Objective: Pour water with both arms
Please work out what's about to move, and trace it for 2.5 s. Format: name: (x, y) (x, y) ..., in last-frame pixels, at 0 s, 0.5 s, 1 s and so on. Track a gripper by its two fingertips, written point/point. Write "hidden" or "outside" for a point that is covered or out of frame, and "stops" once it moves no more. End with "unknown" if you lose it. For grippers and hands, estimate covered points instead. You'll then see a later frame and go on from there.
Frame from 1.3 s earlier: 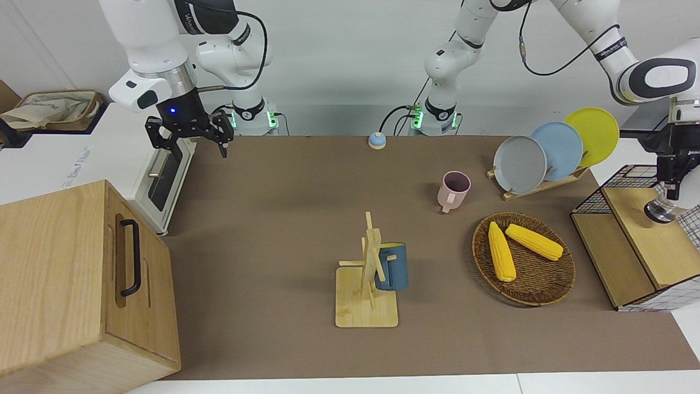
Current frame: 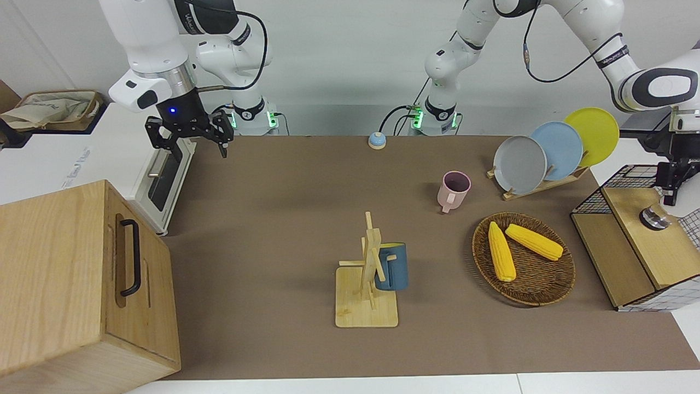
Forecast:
right gripper: (669, 205)/(666, 184) outside outside outside outside (568, 134)/(607, 134)

